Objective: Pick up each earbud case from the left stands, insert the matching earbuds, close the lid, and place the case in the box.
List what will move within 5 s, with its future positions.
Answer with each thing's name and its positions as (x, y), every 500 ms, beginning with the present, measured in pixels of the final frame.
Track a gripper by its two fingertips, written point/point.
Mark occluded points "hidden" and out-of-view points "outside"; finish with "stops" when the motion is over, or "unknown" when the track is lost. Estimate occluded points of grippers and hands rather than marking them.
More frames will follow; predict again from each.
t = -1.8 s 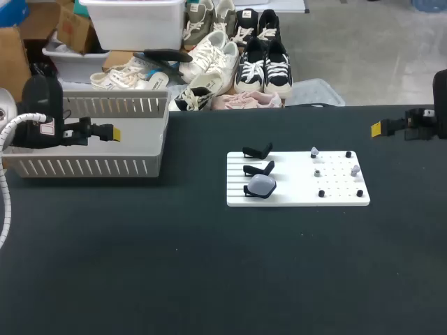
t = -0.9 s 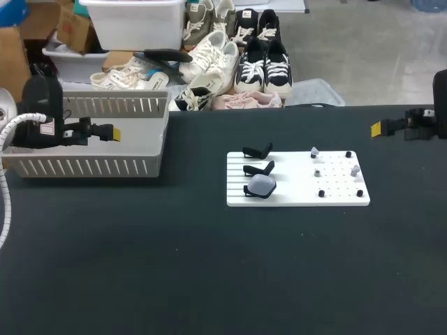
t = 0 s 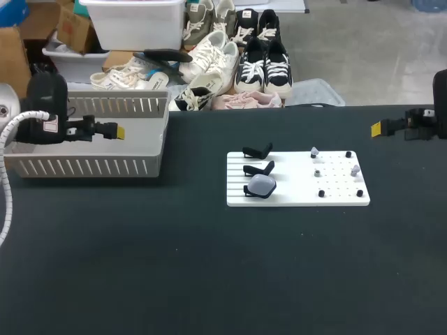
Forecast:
robot's left gripper: (90, 137)/(121, 135) (122, 115)/(148, 125) (163, 115)/(175, 141) (187, 130)/(189, 161) (209, 147)/(210, 177) (226, 160)/(227, 189) (233, 167)/(233, 193) (241, 171)/(241, 194) (247, 174)/(247, 193) (251, 175)/(251, 193) (253, 177)/(254, 192)

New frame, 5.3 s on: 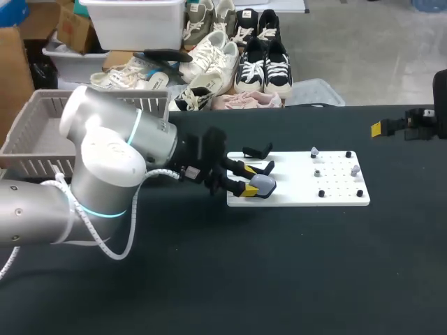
lavender earbud case: (261, 185) (261, 185) (261, 183) (258, 175) (258, 162) (257, 163) (254, 163) (255, 163) (264, 165) (277, 166) (280, 166)
robot's left gripper: (254, 177)/(255, 191) (257, 178)/(258, 193) (258, 181)/(258, 190) (255, 176)/(255, 184) (256, 159)/(255, 168) (255, 162)/(255, 172) (252, 161)/(252, 171) (252, 161)/(252, 171) (263, 164)/(263, 174) (275, 162)/(275, 173) (279, 164)/(278, 175)
robot's right gripper: (374, 132)/(405, 135) (374, 132)/(405, 135) (374, 132)/(405, 135) (374, 132)/(405, 135) (374, 132)/(405, 135) (374, 132)/(405, 135) (374, 132)/(405, 135) (374, 132)/(405, 135) (374, 133)/(405, 135) (365, 144)/(394, 139) (344, 161)/(373, 150)

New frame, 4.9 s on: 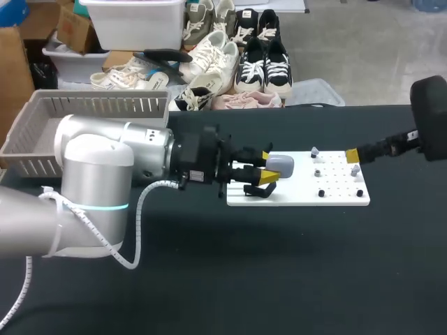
robot's right gripper: (349, 156)/(377, 146) (330, 175)/(358, 163) (313, 185)/(342, 173) (299, 182)/(329, 172) (292, 178)/(322, 169) (287, 177)/(318, 168) (287, 176)/(318, 167) (289, 174)/(320, 166) (287, 159)/(319, 150) (308, 144)/(338, 127) (352, 157)/(385, 135)

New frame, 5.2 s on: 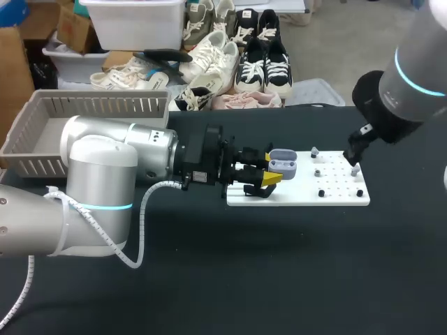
lavender earbud: (355, 170) (355, 170) (355, 170) (355, 170) (355, 170) (355, 170) (355, 170) (356, 169) (357, 169) (361, 165) (364, 165)
robot's right gripper: (354, 160)/(391, 139) (347, 168)/(382, 151) (349, 174)/(373, 163) (349, 170)/(367, 162) (350, 170)/(367, 164) (352, 171)/(366, 166) (353, 173)/(365, 168) (354, 174)/(364, 170) (355, 173)/(361, 171) (358, 169)/(364, 167) (365, 169)/(372, 167)

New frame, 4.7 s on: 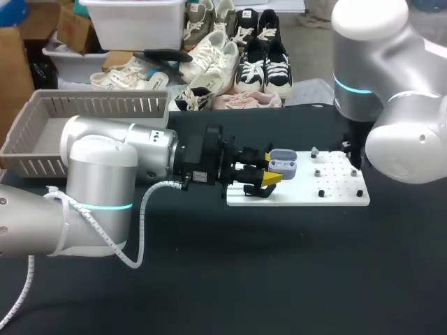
lavender earbud: (363, 162) (365, 167) (367, 165) (367, 167) (366, 172) (361, 164) (357, 156) (352, 148) (317, 150) (294, 153) (291, 154)
robot's right gripper: (360, 165)/(366, 163) (363, 169)/(370, 168) (365, 170)/(372, 168) (368, 166)/(375, 166) (363, 173)/(370, 174) (367, 175)/(374, 178) (365, 175)/(372, 178) (351, 150)/(359, 153) (313, 146)/(321, 147) (291, 154)/(299, 155) (291, 154)/(299, 155)

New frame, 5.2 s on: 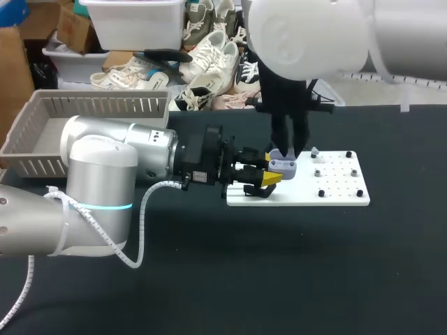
lavender earbud: (291, 154) (286, 157) (286, 158) (287, 159) (288, 160) (288, 162) stops
robot's right gripper: (290, 155)/(298, 156) (284, 157)/(292, 158) (284, 160)/(292, 160) (286, 161)/(294, 161) (288, 162)/(295, 163) (288, 164)/(295, 165) (282, 161)/(297, 163) (295, 140)/(312, 145) (314, 120)/(335, 126) (312, 124)/(333, 127) (315, 135)/(335, 139)

